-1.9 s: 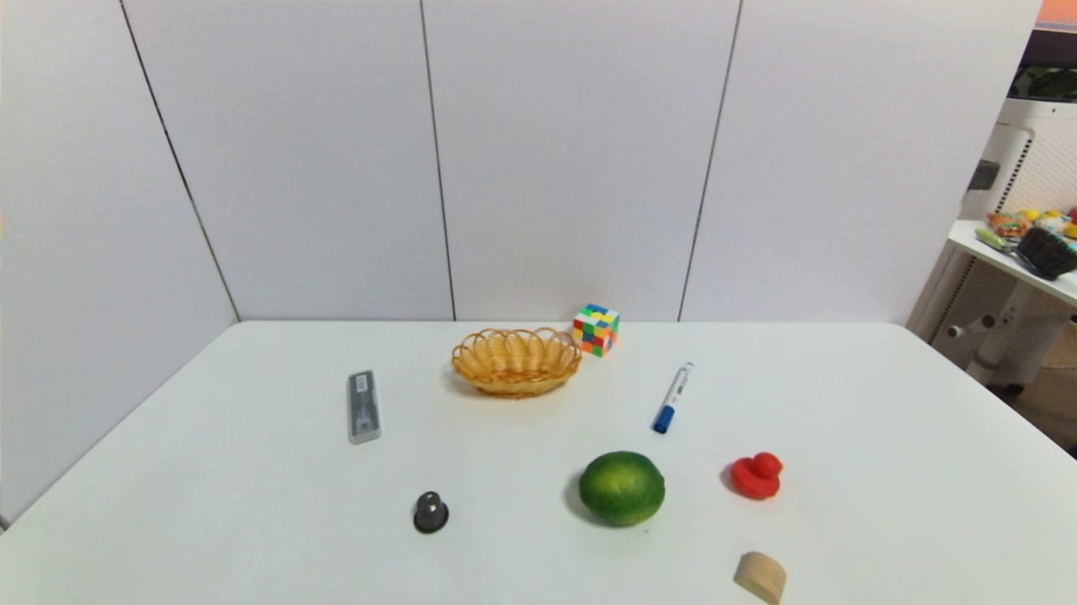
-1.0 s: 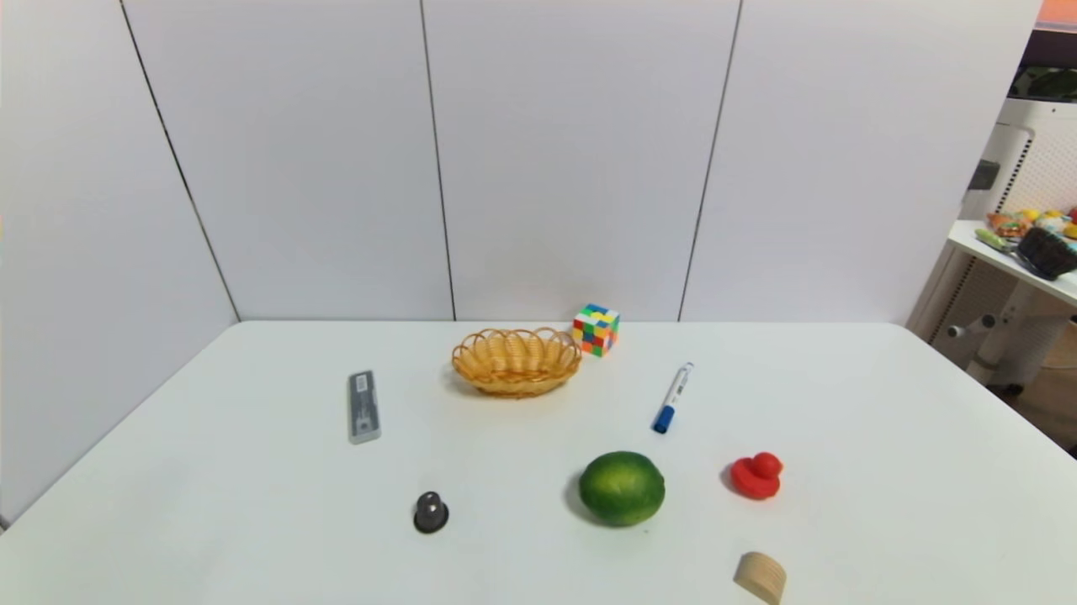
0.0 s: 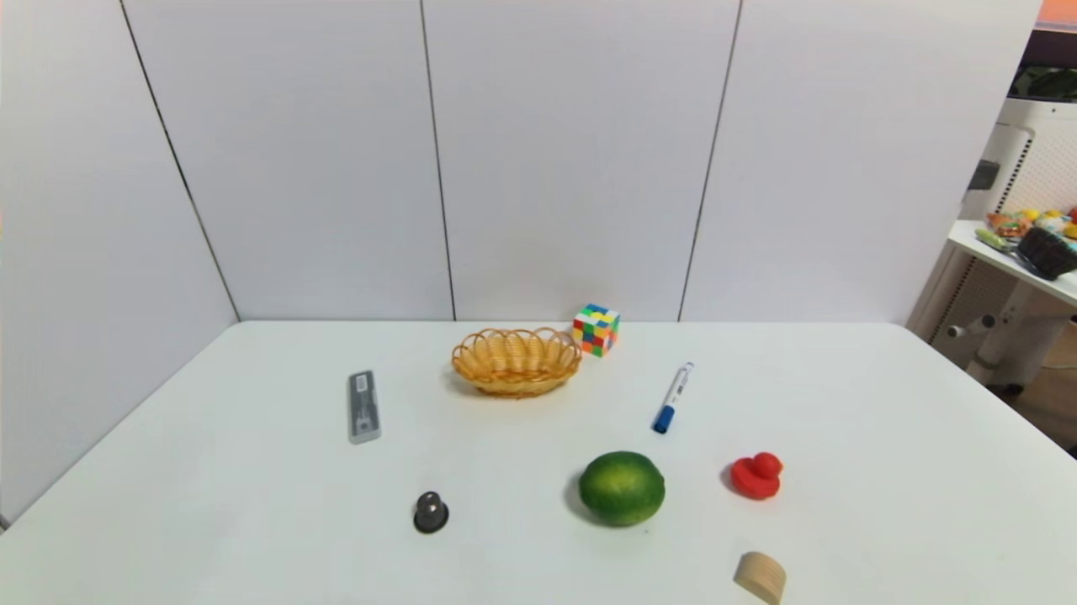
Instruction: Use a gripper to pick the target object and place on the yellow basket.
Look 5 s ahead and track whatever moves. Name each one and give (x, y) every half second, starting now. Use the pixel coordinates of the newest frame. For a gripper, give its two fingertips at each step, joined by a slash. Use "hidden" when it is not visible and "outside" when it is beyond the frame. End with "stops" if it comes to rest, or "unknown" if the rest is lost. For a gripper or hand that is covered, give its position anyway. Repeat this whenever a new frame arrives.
robot's left gripper: outside outside/(89, 423) (114, 197)/(235, 219) (254, 216)/(349, 223) (282, 313)/(374, 306) (291, 343)/(375, 326) (289, 369)/(369, 349) (296, 392)/(373, 372) (298, 401)/(374, 380) stops

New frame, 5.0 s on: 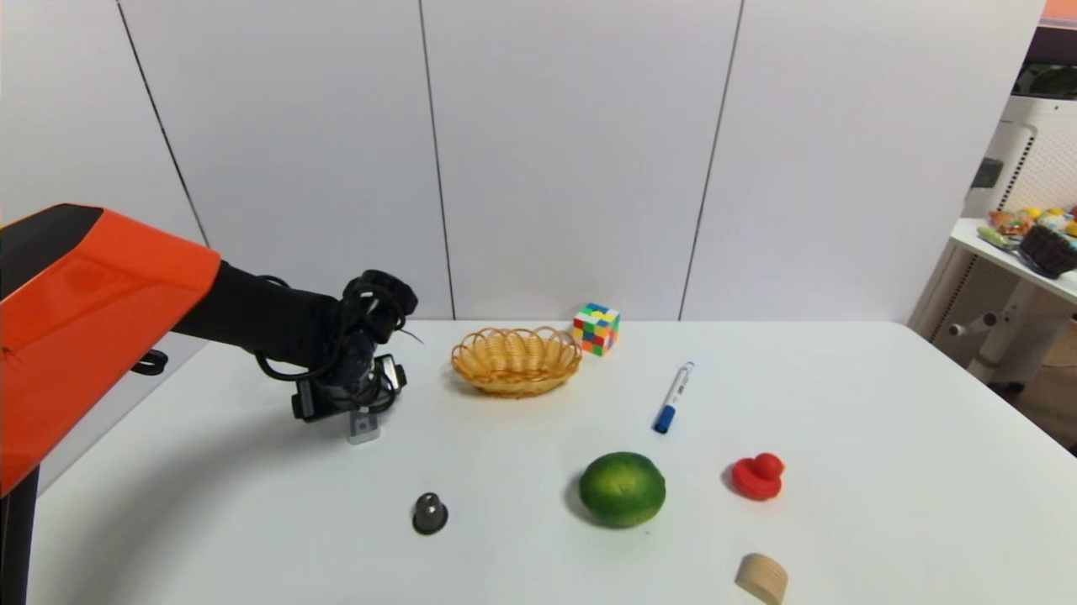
gray rectangular case: (363, 407) (363, 407) (360, 407) (356, 375) (404, 353) (477, 337) (526, 328) (512, 344) (515, 363) stops
robot's left gripper: (304, 402)/(378, 380) (313, 401)/(376, 382) (330, 400)/(357, 392) (333, 382)/(359, 376) (362, 271)/(386, 279) (465, 260)/(477, 280) (520, 308)/(530, 328) (502, 322)/(512, 341) (496, 317)/(515, 354) (460, 232)/(497, 281) (205, 118)/(297, 177)

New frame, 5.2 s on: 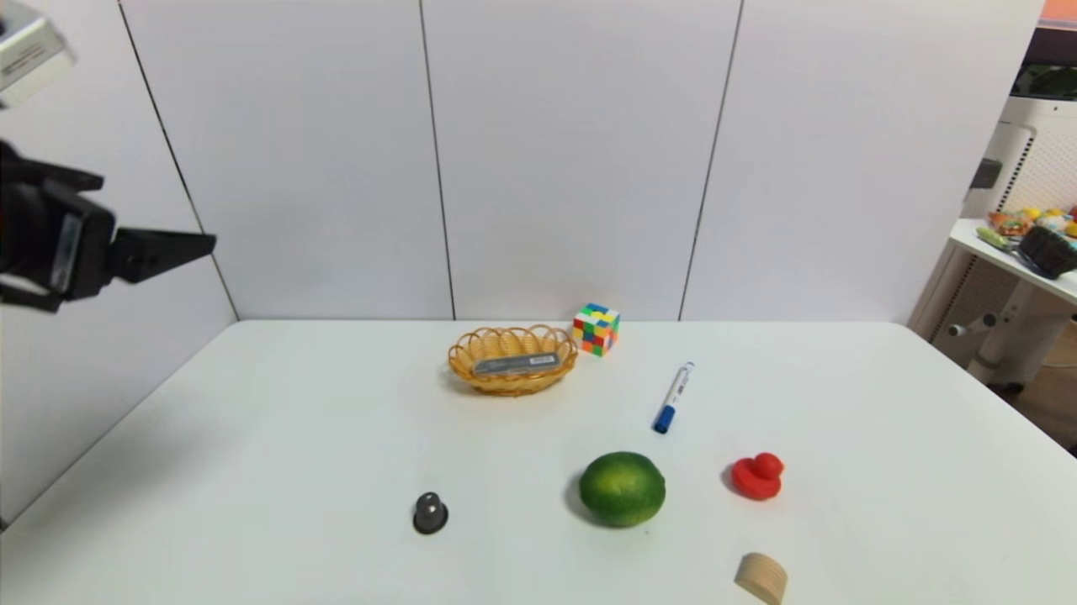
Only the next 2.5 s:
robot's left gripper: (71, 167)/(193, 223) outside/(58, 535) (9, 588)/outside outside outside outside

